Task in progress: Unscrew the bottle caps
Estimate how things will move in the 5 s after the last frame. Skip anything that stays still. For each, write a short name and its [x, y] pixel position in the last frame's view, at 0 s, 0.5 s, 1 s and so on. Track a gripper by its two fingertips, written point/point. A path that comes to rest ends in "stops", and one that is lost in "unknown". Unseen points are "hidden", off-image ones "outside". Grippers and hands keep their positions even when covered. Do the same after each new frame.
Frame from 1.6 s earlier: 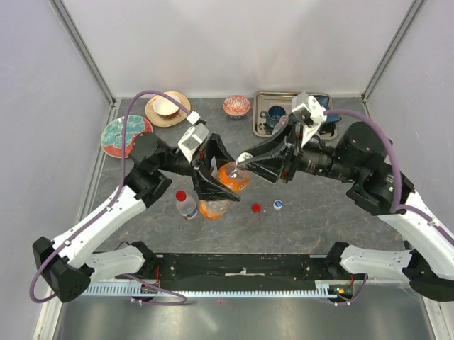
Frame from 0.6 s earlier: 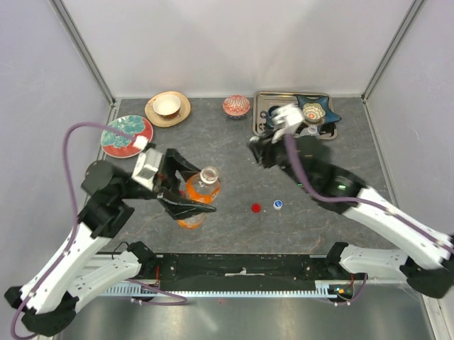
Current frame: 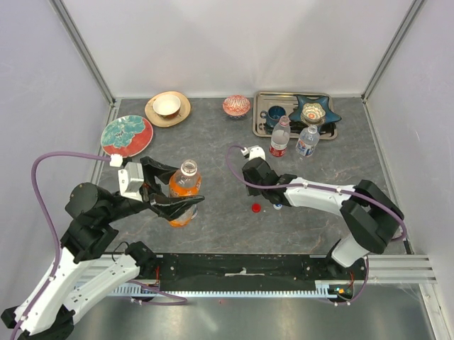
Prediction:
orange drink bottle: [184, 195] [186, 195] [189, 194] [200, 187] [212, 185] [214, 184] [219, 177] [240, 148] hidden [252, 138] [252, 138]
robot's left gripper: [198, 171]/[205, 194] [200, 172]/[207, 194] [202, 173]/[209, 194] [218, 167]/[225, 185] [231, 166]/[236, 184] [232, 166]/[236, 184] [227, 161]/[236, 184] [159, 148]/[183, 164] [165, 159]/[189, 174] [169, 161]/[191, 176] [172, 162]/[194, 177]
robot's right gripper: [249, 186]/[255, 184] [246, 191]/[252, 189] [242, 190]/[261, 186] [244, 131]/[263, 123] [229, 155]/[243, 143] [227, 160]/[235, 151] [228, 157]/[233, 153] [246, 126]/[254, 124] [248, 123]/[255, 122] stops

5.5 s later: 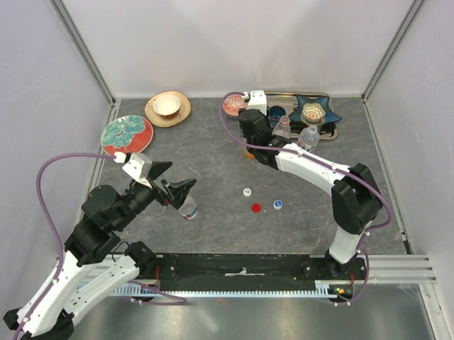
clear bottle with red label: [186, 205] [186, 205] [186, 205] [186, 205] [186, 205] [190, 201] [216, 179] [237, 179] [228, 180] [215, 182] [212, 184]
red bottle cap: hidden hidden [181, 195] hidden hidden hidden [226, 166] [252, 163] [249, 161] [235, 161] [229, 162]
robot's left gripper: [174, 162]/[196, 177] [174, 162]/[196, 177] [164, 159]/[189, 170] [112, 160]/[142, 157] [105, 167]/[135, 163] [111, 168]/[141, 165] [145, 148]/[174, 150] [212, 132]/[223, 150] [230, 161]/[228, 184] [229, 169]/[226, 192] [230, 176]/[227, 195]
robot's right gripper: [249, 122]/[262, 121] [247, 122]/[263, 120] [238, 121]/[255, 118] [188, 188]/[202, 175] [172, 202]/[187, 188] [181, 196]/[188, 190] [221, 162]/[231, 158] [247, 164]/[256, 160] [235, 166]/[242, 160] [222, 166]/[229, 160] [217, 167]/[223, 161]

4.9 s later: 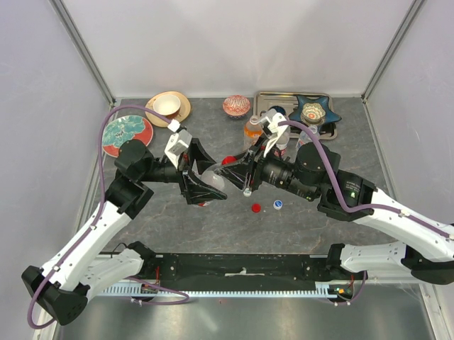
clear bottle with red label: [212, 183] [212, 185] [217, 172] [218, 162] [218, 160] [217, 160] [218, 168] [223, 188] [221, 208] [217, 214] [214, 207]
red bottle cap: [229, 161] [228, 162] hidden hidden hidden hidden [229, 149] [238, 166] [240, 193] [236, 203] [233, 194]
robot's left gripper: [230, 175]/[227, 195] [230, 178]/[228, 195] [230, 163]/[236, 179] [224, 151]/[236, 166] [223, 151]/[235, 165] [222, 151]/[234, 165] [221, 153]/[233, 167] [243, 183]/[240, 203] [243, 207]/[231, 226] [240, 215]/[226, 233] [235, 204]/[223, 221]
robot's right gripper: [217, 167]/[223, 160] [217, 168]/[224, 161] [225, 140]/[243, 132] [218, 134]/[235, 130] [220, 135]/[237, 131] [222, 136]/[236, 133] [226, 139]/[229, 138] [234, 170]/[236, 163] [236, 196]/[235, 186] [236, 210]/[232, 200] [231, 198]/[229, 188]

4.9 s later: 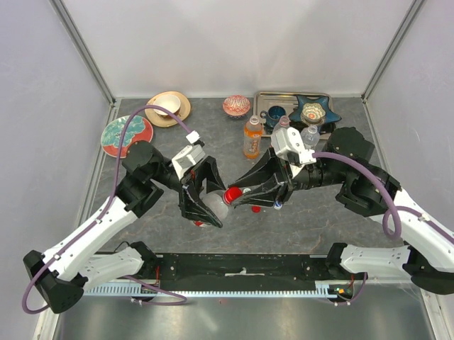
clear bottle with red label: [214, 208] [215, 202] [217, 197] [218, 194] [220, 187] [222, 163] [217, 157] [216, 157] [216, 157] [216, 157] [220, 177]
red bottle cap: [233, 195] [233, 188] [235, 181] [237, 177] hidden hidden hidden hidden hidden hidden [228, 154]
robot's left gripper: [235, 205]/[223, 222] [235, 200]/[225, 217] [237, 194]/[228, 211] [238, 191]/[230, 208] [239, 184]/[235, 201] [232, 152]/[241, 167] [224, 146]/[236, 159] [223, 148]/[235, 161] [223, 148]/[235, 161] [223, 148]/[234, 161] [234, 165]/[237, 183]
robot's right gripper: [231, 199]/[229, 190] [230, 190]/[229, 181] [226, 190]/[226, 174] [223, 187]/[227, 164] [221, 160]/[235, 139] [226, 131]/[248, 125] [219, 133]/[241, 129] [220, 131]/[237, 128] [220, 132]/[237, 129] [226, 133]/[230, 132] [222, 150]/[225, 146]

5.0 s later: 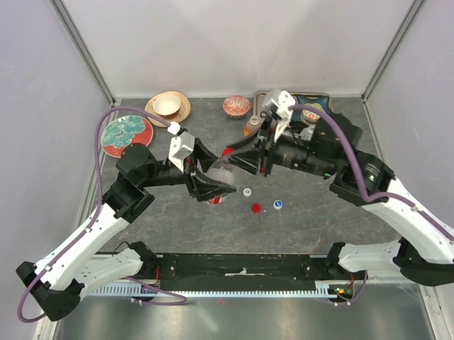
clear bottle with red label: [221, 178] [220, 191] [214, 185] [194, 175] [185, 172] [185, 174] [194, 179] [208, 185] [212, 187] [212, 174] [211, 156]
red bottle cap: [228, 154] [251, 168] [275, 159] hidden hidden hidden hidden [227, 211] stops
robot's left gripper: [236, 169]/[237, 188] [237, 201]/[224, 219] [229, 174]/[229, 191] [197, 157]/[208, 170] [190, 160]/[202, 172] [191, 162]/[203, 174] [191, 162]/[203, 174] [220, 172]/[226, 185] [224, 176]/[229, 190] [223, 174]/[229, 190] [188, 158]/[209, 169]
robot's right gripper: [223, 156]/[226, 150] [234, 195]/[232, 185] [259, 152]/[264, 146] [238, 200]/[243, 198] [227, 208]/[231, 206] [223, 211]/[232, 206] [221, 194]/[236, 188] [221, 157]/[243, 147] [210, 165]/[227, 155] [213, 163]/[220, 158] [212, 145]/[221, 141]

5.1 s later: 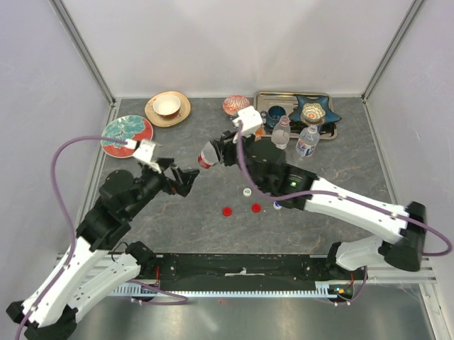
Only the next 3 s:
clear bottle with red label: [211, 153] hidden [222, 143] [223, 147] stops
robot's left gripper: [175, 159]/[198, 169] [161, 172]/[185, 180] [164, 173]/[188, 181] [167, 174]/[190, 182] stops
robot's right gripper: [213, 139]/[222, 136] [214, 141]/[221, 138] [218, 134]/[226, 132] [219, 137]/[226, 135] [218, 137]/[227, 135] [216, 139]/[232, 135] [210, 134]/[229, 129]

